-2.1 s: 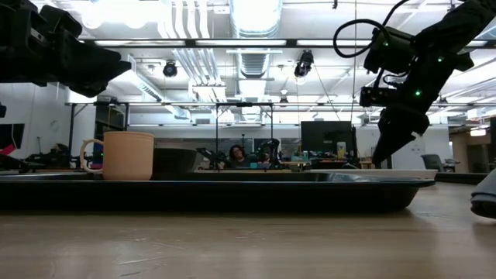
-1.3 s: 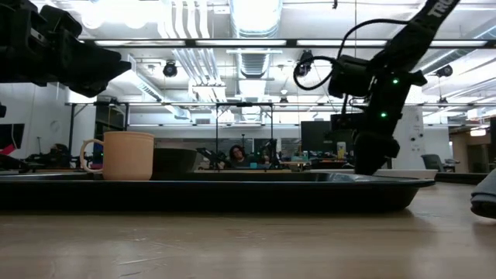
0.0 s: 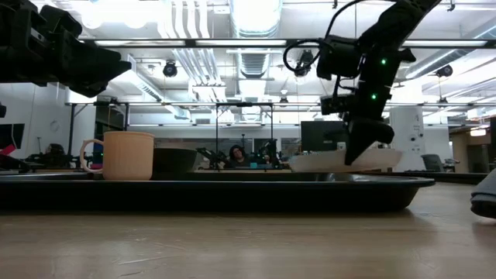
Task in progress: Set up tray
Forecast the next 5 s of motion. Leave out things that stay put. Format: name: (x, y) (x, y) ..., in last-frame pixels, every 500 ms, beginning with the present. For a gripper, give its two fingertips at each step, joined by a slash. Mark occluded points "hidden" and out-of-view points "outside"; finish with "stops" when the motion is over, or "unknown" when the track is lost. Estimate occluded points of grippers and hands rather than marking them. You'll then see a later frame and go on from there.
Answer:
white plate: (346, 161) (315, 145) (282, 130) (235, 134) (182, 155) (133, 162) (97, 153) (87, 161) (90, 152) (94, 157) (96, 173)
robot's right gripper: (347, 164)/(347, 164) (331, 147)/(331, 147) (326, 131)/(326, 131) (319, 137)/(319, 137) (276, 162)/(276, 162) (237, 176)/(237, 176) (213, 168)/(212, 168) (209, 174)/(209, 174) (206, 172)/(205, 172) (200, 167)/(198, 166) (200, 168)/(190, 159)

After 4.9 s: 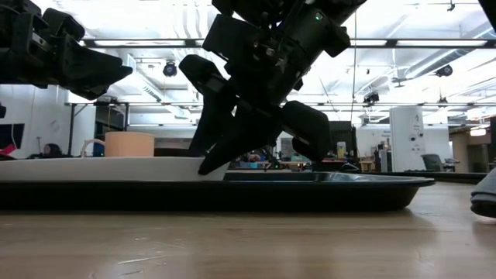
white plate: (97, 174) (94, 170) (92, 163) (96, 174) (99, 184) stops
robot's right gripper: (202, 169)/(192, 161) (195, 163)/(186, 155) (194, 144)/(185, 137) (196, 142)/(188, 137) (190, 124)/(184, 119) (204, 131)/(200, 127) (201, 110)/(199, 108) (198, 131)/(195, 129) (192, 130)/(190, 127) (187, 141)/(185, 139) (186, 146)/(184, 143)

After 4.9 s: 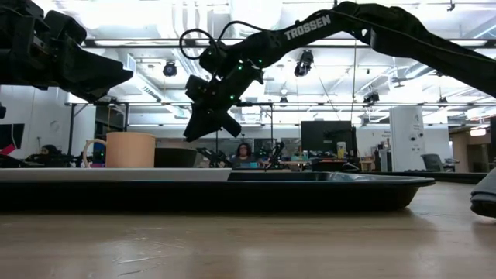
dark green bowl: (171, 162) (171, 162) (172, 162) (175, 161) (181, 146) (186, 114) (194, 80) (196, 63) (183, 71) (170, 78) (141, 104)
robot's right gripper: (186, 141)/(184, 138) (182, 155)/(181, 152) (182, 154)/(180, 152) (185, 161)/(184, 159) (190, 157)/(190, 157) (188, 124)/(188, 124) (203, 85)/(203, 85) (215, 50)/(215, 50) (211, 34)/(211, 34) (204, 73)/(204, 73) (179, 104)/(179, 104)

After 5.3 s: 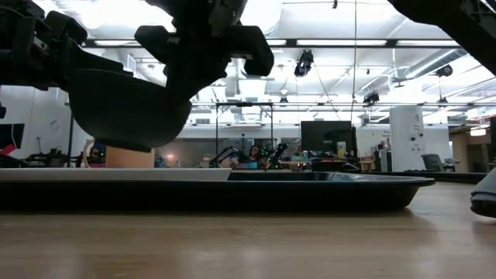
dark green bowl: (129, 110) (135, 143) (131, 144) (127, 145) (124, 146) stops
robot's right gripper: (171, 107)/(171, 107) (181, 141)/(181, 141) (175, 139)/(175, 139) (174, 139)/(174, 139) (176, 134)/(167, 131) (176, 105)/(165, 102) (180, 88)/(173, 87) (214, 60)/(209, 62) (280, 57)/(273, 63) (297, 43)/(287, 51) (362, 49)/(351, 58)

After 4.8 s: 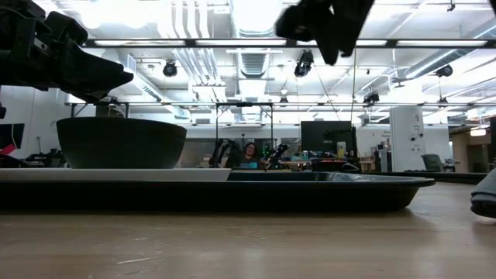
gray cloth napkin: (490, 195) (490, 195) (490, 195) (490, 195) (490, 195) (490, 195) (490, 195) hidden hidden hidden (345, 109)
robot's right gripper: (345, 56)/(334, 64) (425, 55)/(413, 65) outside/(492, 74) outside outside outside outside outside outside outside (305, 47)/(304, 47)

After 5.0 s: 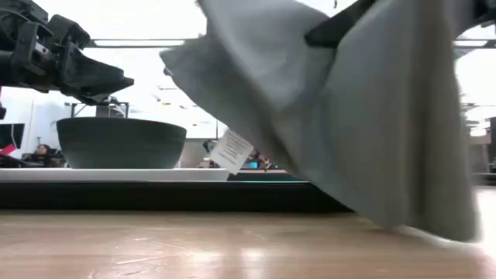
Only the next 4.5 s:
gray cloth napkin: (345, 109) (384, 136) (370, 148) (378, 148) (396, 144) (397, 154) (394, 166) (391, 179) (370, 179) (349, 179)
robot's left gripper: (131, 84)/(126, 79) (132, 88)/(126, 83) (132, 88)/(126, 83) (132, 88)/(126, 83) (132, 88)/(127, 83) (132, 89)/(127, 84) (132, 90)/(127, 85) (132, 92)/(127, 88) stops
robot's right gripper: (305, 47)/(304, 47) (322, 132)/(322, 132) (326, 164)/(326, 164) (327, 169)/(327, 169) (339, 155)/(333, 155) (330, 119)/(314, 117) (343, 168)/(311, 161) (333, 195)/(303, 190) (303, 193)/(292, 192) (298, 193)/(298, 188)

